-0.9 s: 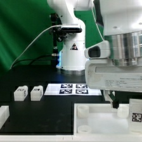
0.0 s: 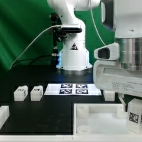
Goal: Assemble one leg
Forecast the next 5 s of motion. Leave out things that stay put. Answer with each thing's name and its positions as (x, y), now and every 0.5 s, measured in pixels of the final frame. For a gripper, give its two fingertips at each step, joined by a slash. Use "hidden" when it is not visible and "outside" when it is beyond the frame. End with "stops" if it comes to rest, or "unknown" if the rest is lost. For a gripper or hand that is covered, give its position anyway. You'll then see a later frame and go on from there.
gripper: (131, 113)/outside (137, 113)/(141, 119) (134, 112)/outside (124, 114)/outside (124, 115)/outside (131, 114)/outside (138, 114)/(141, 120) outside/(141, 121) (136, 109)/(141, 123) (125, 112)/outside (125, 116)/outside

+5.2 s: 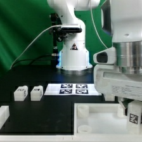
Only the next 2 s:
white table leg with tags: (135, 117) (134, 117) (134, 116) (131, 117) (131, 117)
white square tabletop: (108, 120) (108, 120) (106, 116) (105, 119) (105, 119)
gripper: (129, 116)/outside (133, 116)/(140, 121) (137, 115)/(136, 121) (140, 111)/(137, 122) outside/(140, 105)

